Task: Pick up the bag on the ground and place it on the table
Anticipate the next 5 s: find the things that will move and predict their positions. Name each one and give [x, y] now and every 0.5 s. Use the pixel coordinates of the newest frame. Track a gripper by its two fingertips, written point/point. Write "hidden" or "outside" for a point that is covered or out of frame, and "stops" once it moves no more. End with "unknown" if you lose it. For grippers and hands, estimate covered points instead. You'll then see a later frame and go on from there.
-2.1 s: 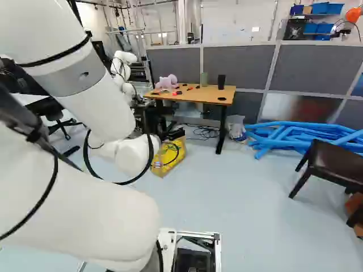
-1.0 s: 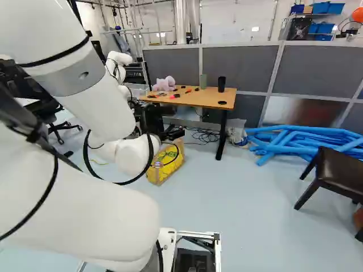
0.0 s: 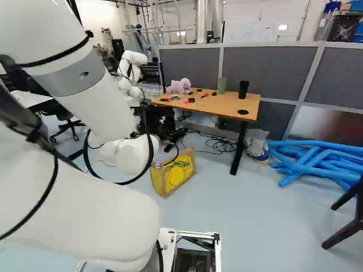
yellow lemon-print tote bag: [173, 173] [180, 179] [178, 186] [177, 192] [176, 195] stops
black gripper with orange fingertips: [185, 132]/[157, 128] [185, 132]/[157, 128] [185, 132]/[157, 128] [185, 132]/[157, 128] [185, 131]/[158, 127] [186, 129]/[159, 126] [188, 132]/[162, 129] [189, 137]/[164, 133] [190, 142]/[166, 137] [191, 147]/[168, 142] [191, 153]/[169, 147]

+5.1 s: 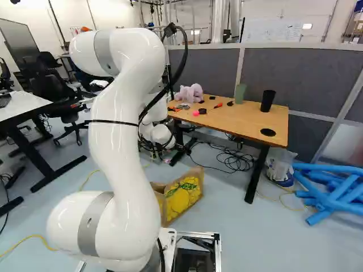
black gripper with orange fingertips: [191, 154]/[169, 148] [190, 160]/[170, 154] [189, 167]/[170, 161] [188, 173]/[169, 167] [186, 179]/[168, 172] [185, 183]/[168, 176] [185, 186]/[169, 180] [185, 189]/[170, 182] [186, 191]/[170, 184] stops

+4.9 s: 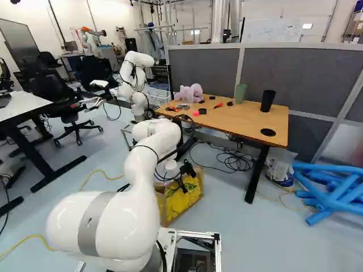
yellow lemon-print tote bag: [176, 196] [176, 195] [176, 194] [176, 193] [175, 191] [174, 189] [174, 187] [172, 185] [172, 182] [171, 181] [169, 180]
black gripper with orange fingertips: [186, 193]/[172, 186] [185, 191]/[174, 185] [183, 188]/[177, 185] [181, 186]/[179, 184] [181, 184]/[179, 182] [180, 181]/[178, 180] [180, 179]/[178, 177] [179, 177]/[177, 175] [178, 175]/[175, 173] [176, 173]/[174, 172] [175, 172]/[173, 171]

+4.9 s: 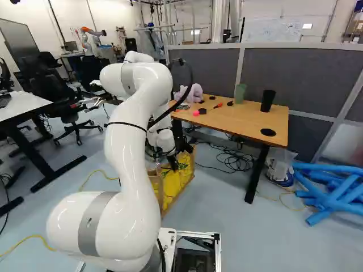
yellow lemon-print tote bag: [170, 180] [168, 179] [166, 176] [165, 174] [163, 171] [160, 167] [159, 162] [156, 160] [154, 157] [152, 154] [152, 150]
black gripper with orange fingertips: [175, 172]/[173, 171] [174, 172]/[171, 170] [172, 170]/[170, 169] [170, 169]/[168, 167] [168, 166]/[166, 165] [166, 163]/[164, 162] [166, 158]/[163, 156] [166, 152]/[164, 150] [167, 146]/[165, 144] [169, 140]/[166, 138] [169, 136]/[167, 134]

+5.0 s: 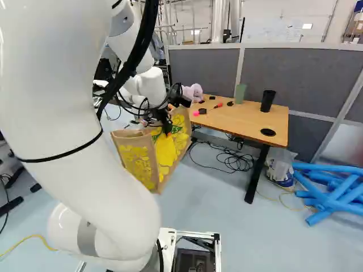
yellow lemon-print tote bag: [152, 151] [152, 146] [151, 141] [150, 134] [149, 126] [148, 118] [146, 110] [144, 102] [143, 95] [143, 88] [143, 84]
black gripper with orange fingertips: [169, 136]/[167, 134] [170, 133]/[167, 131] [170, 130]/[167, 128] [169, 123]/[167, 121] [168, 116]/[166, 114] [167, 108]/[165, 106] [167, 100]/[164, 98] [166, 92]/[163, 90] [165, 85]/[162, 83] [164, 78]/[161, 76] [163, 74]/[161, 72]

